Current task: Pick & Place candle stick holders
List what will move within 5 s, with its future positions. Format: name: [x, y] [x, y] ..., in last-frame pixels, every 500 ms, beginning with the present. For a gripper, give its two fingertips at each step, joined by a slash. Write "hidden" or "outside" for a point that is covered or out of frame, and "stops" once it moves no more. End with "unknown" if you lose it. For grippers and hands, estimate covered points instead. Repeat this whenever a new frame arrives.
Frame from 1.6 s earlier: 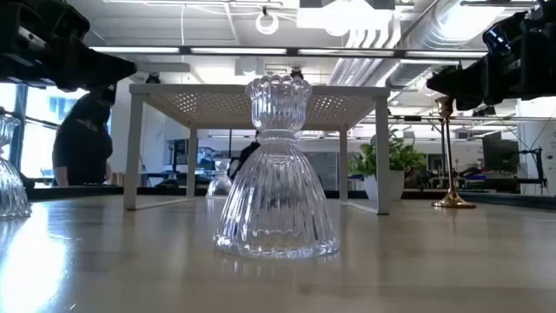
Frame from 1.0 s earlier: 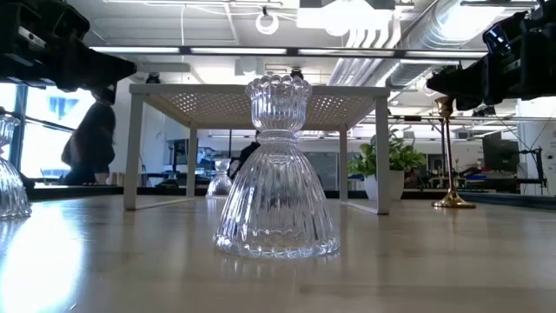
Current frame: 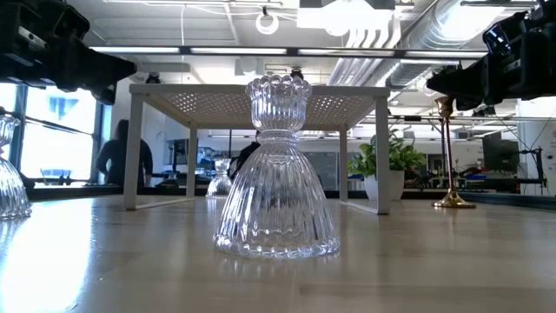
robot's right gripper: [428, 85]/[428, 85] [428, 85]/[428, 85] [428, 85]/[428, 85] [427, 85]/[427, 85] [426, 80]/[426, 80] [431, 78]/[431, 78] [448, 41]/[435, 53] outside outside/[437, 3] outside/[449, 1] [462, 6]/[458, 25]

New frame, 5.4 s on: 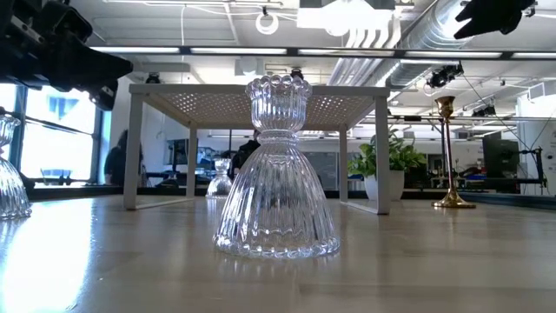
robot's right gripper: [454, 25]/[454, 39] [448, 58]/[455, 67] [445, 69]/[453, 76] [441, 82]/[450, 86] [441, 87]/[451, 88] [444, 92]/[455, 93] [442, 91]/[452, 92] [438, 96]/[449, 96] [437, 102]/[447, 100] stops

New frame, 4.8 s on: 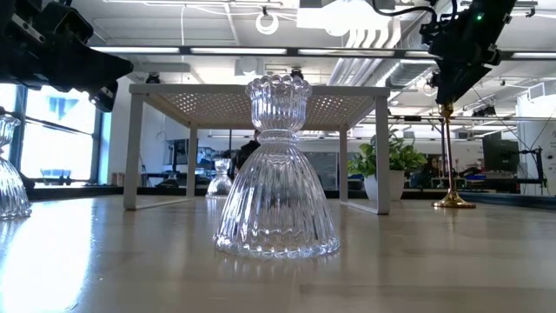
brass candlestick holder: [450, 156] [450, 156] [450, 156] [450, 156] [450, 156] [450, 156] [450, 156] [450, 156] [457, 155] [462, 154] [461, 150]
robot's right gripper: [439, 103]/[450, 101] [439, 105]/[450, 102] [440, 106]/[451, 103] [440, 106]/[451, 103] [442, 117]/[452, 113] [433, 117]/[444, 114] [435, 118]/[445, 115] [439, 118]/[445, 116] stops

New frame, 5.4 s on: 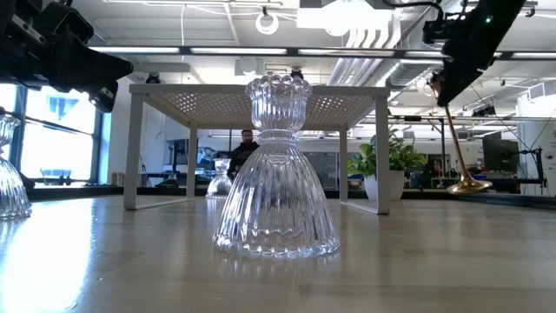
brass candlestick holder: [456, 141] [441, 104] [424, 70] [399, 48] [373, 26] [355, 22] [349, 46] [337, 56] [325, 61] [322, 62] [321, 62]
robot's left gripper: [129, 68]/[129, 68] [129, 68]/[129, 68] [129, 68]/[129, 68] [129, 68]/[129, 68] [129, 68]/[129, 68] [129, 68]/[129, 68] [129, 68]/[129, 68] [129, 70]/[129, 70] [130, 89]/[130, 89] [122, 83]/[122, 83] [122, 83]/[122, 83]
robot's right gripper: [439, 103]/[440, 102] [432, 76]/[433, 77] [427, 21]/[428, 25] outside outside outside [339, 11]/[340, 14] [332, 11]/[332, 11] [335, 8]/[335, 8] outside outside

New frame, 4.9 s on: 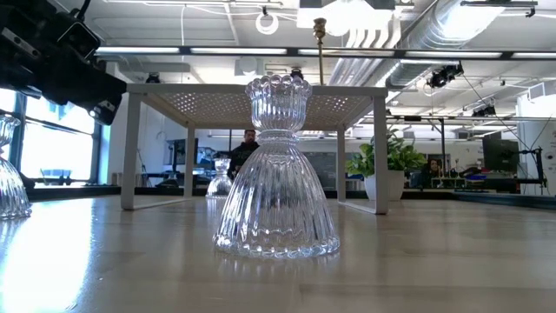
robot's left gripper: [122, 83]/[122, 83] [122, 84]/[122, 84] [121, 83]/[121, 83] [112, 73]/[112, 73] [94, 55]/[94, 54] [127, 73]/[111, 57] [118, 54]/[71, 10] [123, 46]/[82, 4] [112, 45]/outside [84, 39]/outside [10, 80]/outside
robot's right gripper: outside outside outside [488, 21]/[488, 21] [479, 19]/[479, 19] [475, 19]/[475, 19] [466, 20]/[466, 20] [452, 2]/[452, 2] [455, 21]/[455, 21] [447, 13]/[447, 13] [444, 8]/[443, 8]

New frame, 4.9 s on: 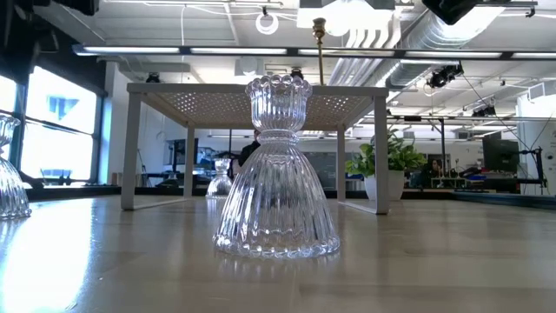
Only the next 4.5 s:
robot's left gripper: [23, 75]/outside outside outside outside outside [3, 130]/outside outside stops

